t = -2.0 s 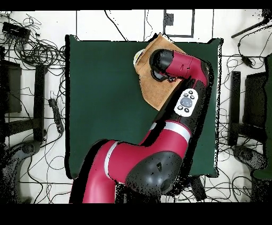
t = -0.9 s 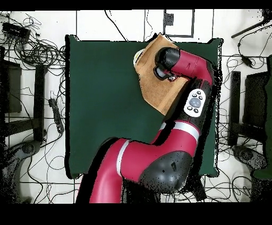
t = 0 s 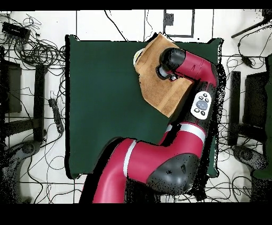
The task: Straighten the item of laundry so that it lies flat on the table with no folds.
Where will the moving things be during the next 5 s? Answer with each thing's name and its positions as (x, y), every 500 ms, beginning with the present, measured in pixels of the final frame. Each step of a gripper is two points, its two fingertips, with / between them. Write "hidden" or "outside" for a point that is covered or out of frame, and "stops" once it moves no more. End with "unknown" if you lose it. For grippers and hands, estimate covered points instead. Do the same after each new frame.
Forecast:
gripper: (169, 72)/(173, 78) (169, 72)/(174, 78) (175, 76)/(180, 81) (195, 86)/(200, 92) (201, 91)/(206, 98) (195, 85)/(199, 91) (197, 76)/(201, 84) (193, 71)/(197, 79) (185, 71)/(190, 79) (173, 73)/(178, 80) (168, 73)/(173, 81)

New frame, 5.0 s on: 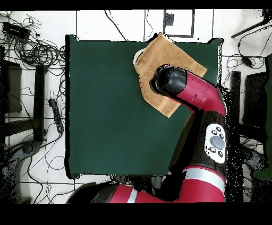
gripper: (168, 73)/(173, 81) (166, 74)/(171, 81) (162, 75)/(166, 83) (156, 76)/(160, 85) (157, 76)/(161, 84) (158, 76)/(161, 84) (156, 83)/(158, 91) (161, 85)/(163, 93) (162, 89)/(163, 97) (150, 93)/(151, 101) (143, 94)/(144, 102)

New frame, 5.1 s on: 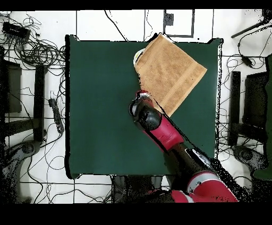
gripper: (143, 93)/(144, 101) (145, 92)/(146, 99) (132, 92)/(134, 99) (127, 93)/(128, 100) (130, 96)/(131, 103) (142, 97)/(143, 104) (155, 100)/(156, 108) stops

